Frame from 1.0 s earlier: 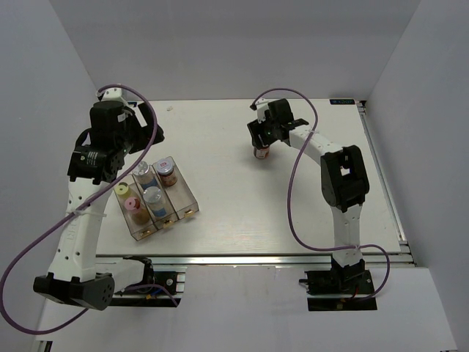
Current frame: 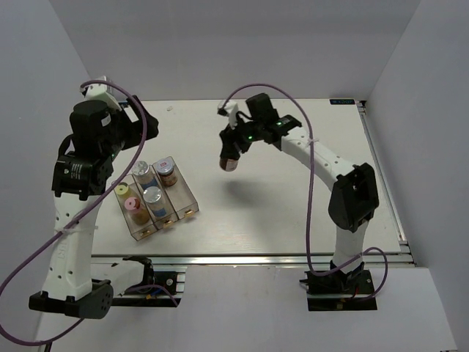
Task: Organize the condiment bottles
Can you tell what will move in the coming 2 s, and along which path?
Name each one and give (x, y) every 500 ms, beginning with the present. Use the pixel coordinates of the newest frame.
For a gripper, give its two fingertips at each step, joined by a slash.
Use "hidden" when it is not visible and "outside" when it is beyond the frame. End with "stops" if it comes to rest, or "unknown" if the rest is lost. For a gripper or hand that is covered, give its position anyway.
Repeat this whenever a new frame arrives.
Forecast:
small brown spice jar: (229, 161) (187, 187) (181, 193) (180, 196) (181, 197)
robot's left gripper: (129, 130)/(156, 120) (117, 134)/(144, 124) (120, 142)/(147, 132) (122, 146)/(149, 137) (125, 148)/(151, 139)
robot's right gripper: (220, 156)/(228, 144) (176, 185)/(181, 171) (171, 191)/(176, 178) (172, 196)/(178, 182) (171, 193)/(179, 174)

